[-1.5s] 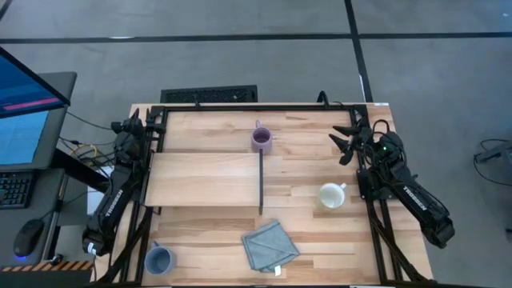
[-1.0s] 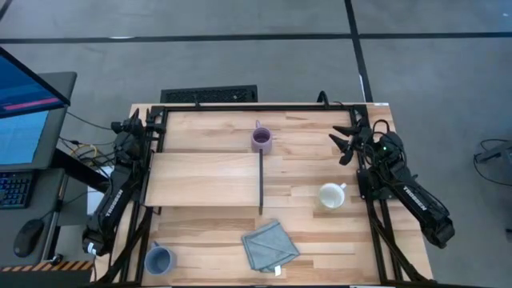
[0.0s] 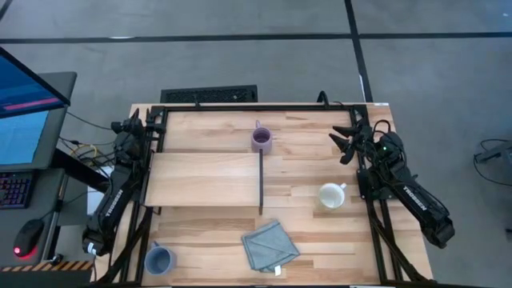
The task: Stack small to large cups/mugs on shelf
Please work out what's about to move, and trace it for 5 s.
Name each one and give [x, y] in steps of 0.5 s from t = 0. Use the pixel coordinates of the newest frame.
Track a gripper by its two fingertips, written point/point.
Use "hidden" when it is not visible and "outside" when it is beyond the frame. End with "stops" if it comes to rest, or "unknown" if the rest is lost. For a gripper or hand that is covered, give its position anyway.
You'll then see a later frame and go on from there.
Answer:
robot's right gripper: [330, 134]/[333, 127] [337, 130]/[340, 121] [335, 133]/[336, 123] [338, 156]/[338, 146] [345, 164]/[344, 153] [353, 166]/[350, 155] [351, 165]/[350, 155] [352, 171]/[350, 162] [351, 177]/[348, 167] [350, 185]/[345, 175] [346, 191]/[341, 182]

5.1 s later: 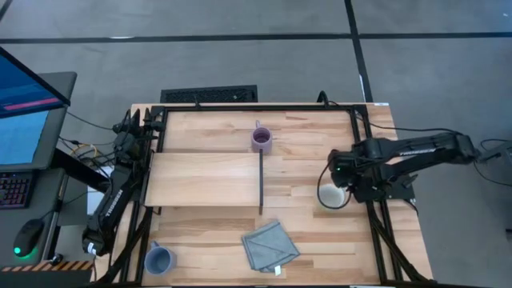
white mug: [332, 196] [332, 196] [331, 196] [329, 195] [327, 194] [327, 193] [326, 193] [323, 189] [320, 186] [313, 180] [302, 172]
robot's right gripper: [345, 192]/[340, 183] [345, 194]/[340, 185] [344, 194]/[339, 186] [342, 192]/[340, 188] [341, 191]/[339, 188] [340, 190]/[338, 187] [339, 189]/[338, 186] [339, 189]/[338, 186] [334, 185]/[333, 182] [327, 183]/[326, 180] [319, 179]/[319, 175]

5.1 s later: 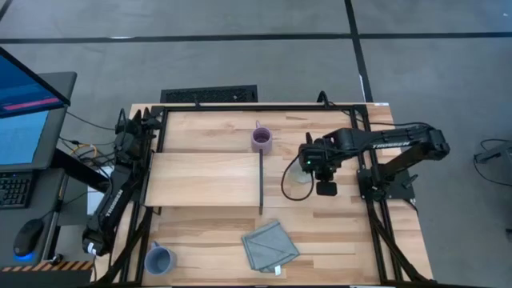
white mug: [300, 170] [298, 154] [286, 150] [270, 147] [256, 155] [247, 162] [244, 160] [240, 158] [241, 165] stops
robot's left gripper: [141, 110]/[147, 108] [146, 110]/[153, 109] [151, 110]/[158, 110] stops
robot's right gripper: [316, 178]/[316, 174] [313, 163]/[314, 159] [304, 161]/[305, 157] [285, 157]/[287, 153] [269, 164]/[271, 161] [260, 179]/[262, 176] [259, 177]/[261, 174] [252, 176]/[254, 173] [254, 179]/[256, 176] [259, 179]/[261, 176] [259, 180]/[262, 177]

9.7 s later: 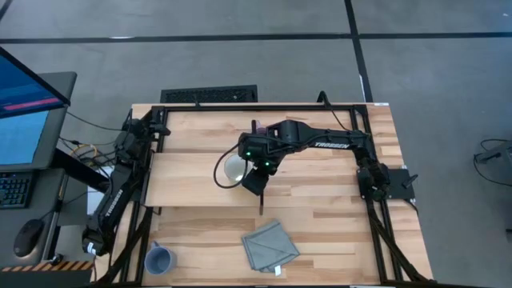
robot's right gripper: [254, 183]/[258, 177] [258, 184]/[262, 178] [258, 183]/[261, 178] [259, 184]/[263, 178] [259, 186]/[265, 176] [260, 189]/[267, 179] [260, 192]/[266, 182] [256, 194]/[262, 185] [256, 198]/[262, 189] [250, 200]/[256, 191] [245, 200]/[251, 191]

